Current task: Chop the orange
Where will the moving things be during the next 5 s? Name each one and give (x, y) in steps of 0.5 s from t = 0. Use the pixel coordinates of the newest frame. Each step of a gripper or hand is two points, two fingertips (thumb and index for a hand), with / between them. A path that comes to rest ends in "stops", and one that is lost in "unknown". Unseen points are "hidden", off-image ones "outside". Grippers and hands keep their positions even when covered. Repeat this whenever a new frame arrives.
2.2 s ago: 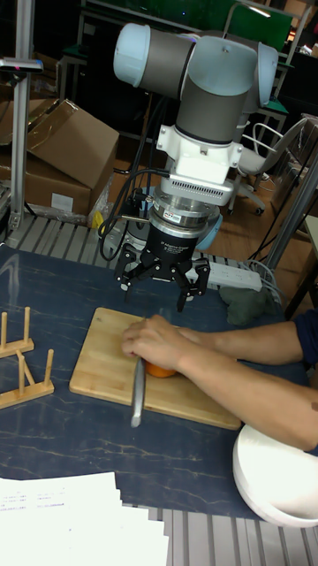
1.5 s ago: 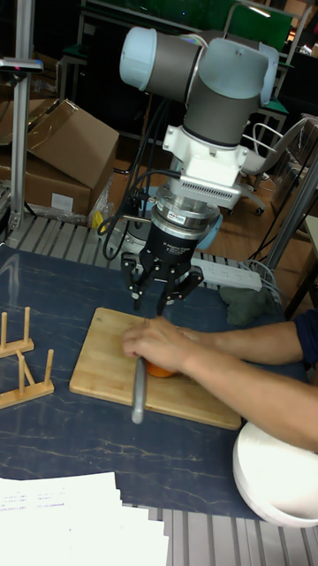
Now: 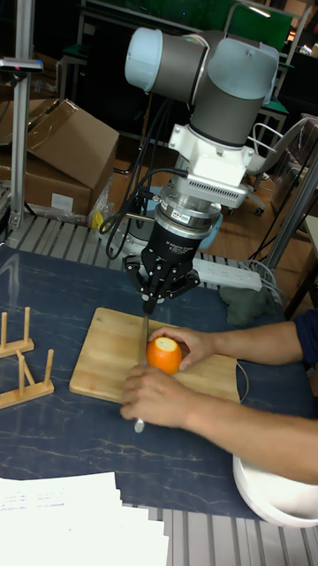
steel kitchen knife: (143, 373) (64, 327) (54, 341) (41, 359) (36, 366) (37, 366) (38, 369) (39, 374) (41, 380) stops
wooden peg rack: (22, 366) (22, 366) (22, 366) (22, 366) (22, 366) (23, 366) (23, 368) (25, 371) (26, 374) stops
black robot gripper: (146, 312)/(150, 313) (146, 312)/(150, 313) (145, 311)/(149, 312) (144, 311)/(148, 312) (138, 310)/(142, 311) (132, 309)/(136, 310) (144, 311)/(148, 312) (153, 311)/(157, 312) (162, 309)/(166, 310) (164, 304)/(168, 305) (161, 301)/(165, 302)
hand on the left: (149, 374)/(131, 372) (75, 342)/(56, 344) (68, 353)/(48, 354) (61, 367)/(39, 367) (100, 362)/(79, 363) (144, 351)/(126, 355) (83, 369)/(71, 372) (108, 380)/(93, 385) (189, 388)/(165, 396) (232, 390)/(210, 403) (239, 390)/(223, 405)
hand on the right: (181, 369)/(149, 340) (181, 368)/(149, 340) (180, 368)/(149, 340) (180, 369)/(149, 340) (180, 369)/(148, 339) (181, 368)/(148, 339) (182, 368)/(148, 340) (180, 352)/(150, 331) (176, 325)/(155, 315) (171, 317)/(154, 315) (168, 319)/(150, 319)

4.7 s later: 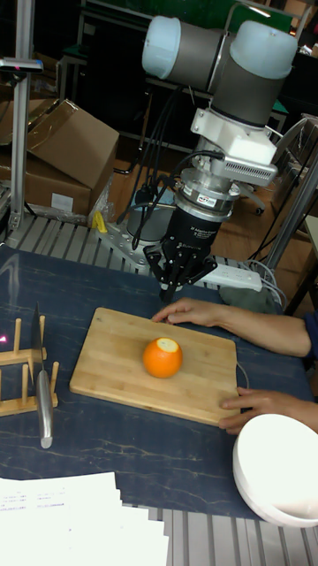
black robot gripper: (163, 300)/(167, 301) (159, 301)/(163, 303) (148, 303)/(152, 305) (128, 306)/(132, 307) (104, 310)/(108, 311) (84, 312)/(96, 313) (65, 317)/(88, 318) (41, 330)/(63, 331) (34, 339)/(55, 339) (31, 348)/(51, 348) (29, 353)/(47, 353)
hand on the left: (238, 389)/(221, 405) (239, 390)/(224, 404) (242, 388)/(229, 397) (257, 387)/(246, 392) (287, 390)/(278, 396) (300, 393)/(291, 399) (302, 395)/(292, 400) (303, 391)/(294, 400) stops
hand on the right: (168, 319)/(153, 320) (168, 318)/(148, 319) (207, 311)/(187, 303) (249, 306)/(229, 290) (254, 313)/(233, 296) (256, 316)/(235, 298) stops

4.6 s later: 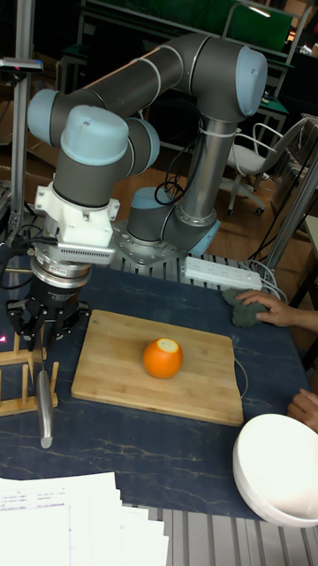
steel kitchen knife: (41, 382) (41, 382) (41, 382) (41, 382) (41, 382) (41, 382) (40, 381) (39, 379) (38, 377) (38, 350) (42, 339)
black robot gripper: (31, 350)/(50, 350) (29, 354)/(47, 354) (27, 358)/(44, 358) (28, 356)/(45, 357) (30, 355)/(45, 355) (31, 353)/(46, 354) (32, 352)/(44, 353) (33, 351)/(41, 351) (34, 350)/(39, 350) (37, 322)/(41, 323) (41, 311)/(46, 312)

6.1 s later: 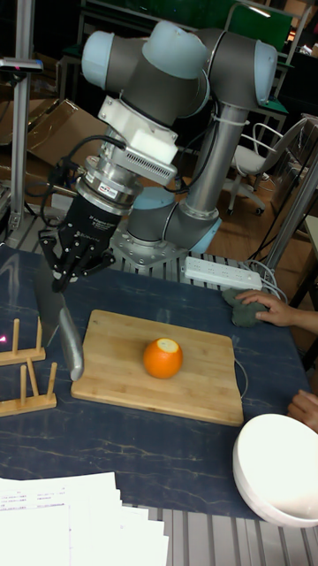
steel kitchen knife: (57, 318) (82, 321) (107, 324) (121, 326) (128, 326) (135, 327) (150, 331) (171, 338) (180, 340) (182, 344) (183, 348)
black robot gripper: (55, 290)/(60, 292) (81, 294)/(85, 295) (107, 297)/(111, 298) (121, 299)/(125, 300) (127, 299)/(131, 300) (134, 300)/(138, 301) (149, 303)/(153, 303) (169, 307)/(174, 308) (177, 308)/(181, 309) (178, 312)/(183, 313) (179, 316)/(184, 316)

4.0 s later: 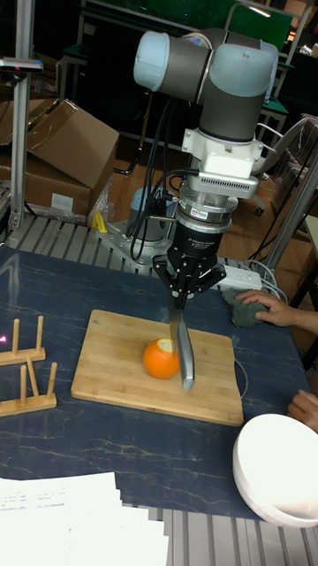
steel kitchen knife: (180, 340) (182, 344) (183, 348) (182, 351) (181, 355) (180, 358) (180, 357) (179, 355) (180, 354) (180, 356) (179, 356)
black robot gripper: (177, 308)/(181, 309) (178, 312)/(183, 313) (179, 316)/(184, 316) (179, 319)/(183, 320) (178, 322)/(182, 323) (177, 326)/(181, 326) (177, 325)/(181, 325) (177, 323)/(181, 323) (176, 322)/(181, 323) (176, 324)/(181, 324) (175, 325)/(180, 325)
hand on the left: (300, 391)/(293, 399) (300, 391)/(293, 399) (300, 391)/(293, 399) (302, 359)/(292, 365) (304, 327)/(291, 332) (307, 295)/(290, 298) (296, 327)/(282, 330) (295, 356)/(283, 359) (303, 369)/(293, 372) stops

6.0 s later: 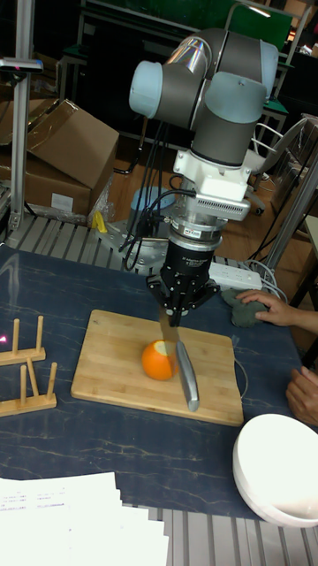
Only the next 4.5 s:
steel kitchen knife: (177, 357) (163, 358) (157, 355) (156, 351) (155, 348) (154, 348) (165, 350) (176, 352) (182, 353) (180, 353)
orange: (161, 360) (152, 361) (150, 361) (152, 361) (155, 361) (158, 359) (161, 360) (163, 361) stops
black robot gripper: (172, 326)/(176, 326) (159, 326)/(164, 327) (154, 323)/(158, 324) (153, 318)/(157, 319) (153, 315)/(157, 316) (151, 312)/(155, 313) (161, 315)/(165, 315) (171, 317)/(176, 317) (177, 318)/(182, 319) (176, 319)/(181, 319)
hand on the left: (303, 368)/(293, 371) (302, 368)/(292, 371) (302, 367)/(292, 371) (301, 366)/(292, 370) (300, 366)/(292, 370) (296, 369)/(289, 374) stops
hand on the right: (256, 315)/(237, 297) (256, 315)/(237, 297) (259, 318)/(240, 300) (263, 322)/(246, 304) (254, 332)/(236, 312) (190, 368)/(171, 343) (204, 363)/(191, 344) (219, 357)/(212, 345) (237, 354)/(233, 346) (260, 354)/(256, 348)

